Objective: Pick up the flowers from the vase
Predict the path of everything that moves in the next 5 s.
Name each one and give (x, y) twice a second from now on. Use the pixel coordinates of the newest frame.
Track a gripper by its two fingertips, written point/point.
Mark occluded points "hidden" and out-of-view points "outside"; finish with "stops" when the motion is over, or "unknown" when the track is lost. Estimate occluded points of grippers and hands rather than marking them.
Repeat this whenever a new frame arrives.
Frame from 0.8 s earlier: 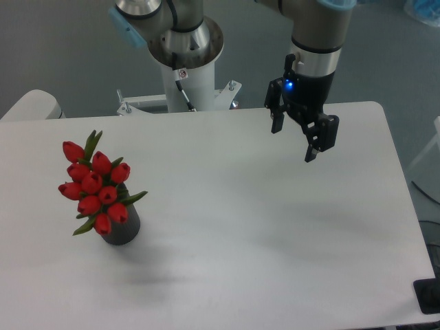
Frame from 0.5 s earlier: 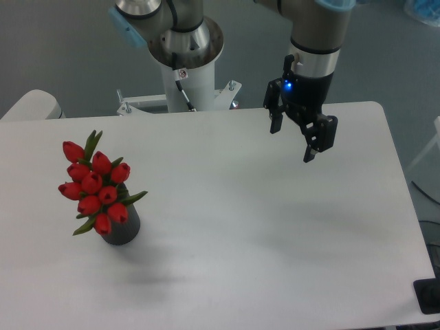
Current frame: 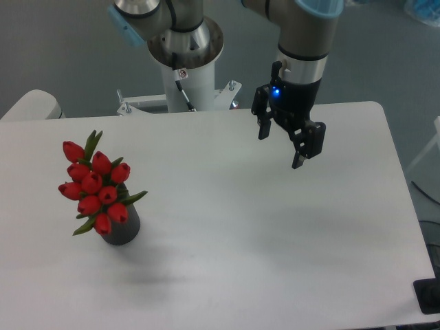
red tulip bouquet: (99, 188) (99, 188) (99, 188) (99, 188) (99, 188) (99, 188) (99, 188) (99, 188) (95, 188) (85, 186) (83, 183)
gripper: (293, 165)/(262, 139) (286, 169)/(253, 143) (248, 191)/(211, 169) (199, 192)/(165, 166) (155, 189)/(124, 159) (128, 199)/(102, 167) (121, 198)/(97, 164) (114, 198)/(92, 164) (109, 200)/(87, 165) (100, 197)/(88, 176) (99, 194)/(91, 181)

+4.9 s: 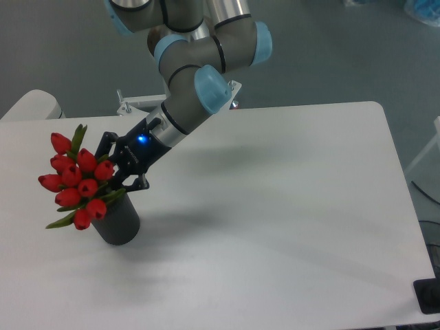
red tulip bouquet: (82, 183) (84, 184) (85, 181) (82, 173) (79, 162) (77, 151) (78, 141) (89, 135) (109, 132) (141, 130) (173, 128)
gripper: (99, 194)/(91, 181) (99, 193)/(92, 182) (100, 191)/(93, 180) (95, 183)/(86, 172) (91, 175)/(81, 163) (88, 168)/(78, 156) (88, 160)/(78, 149) (95, 154)/(86, 144) (113, 154)/(103, 144) (113, 148)/(102, 138) (174, 152)/(162, 143)

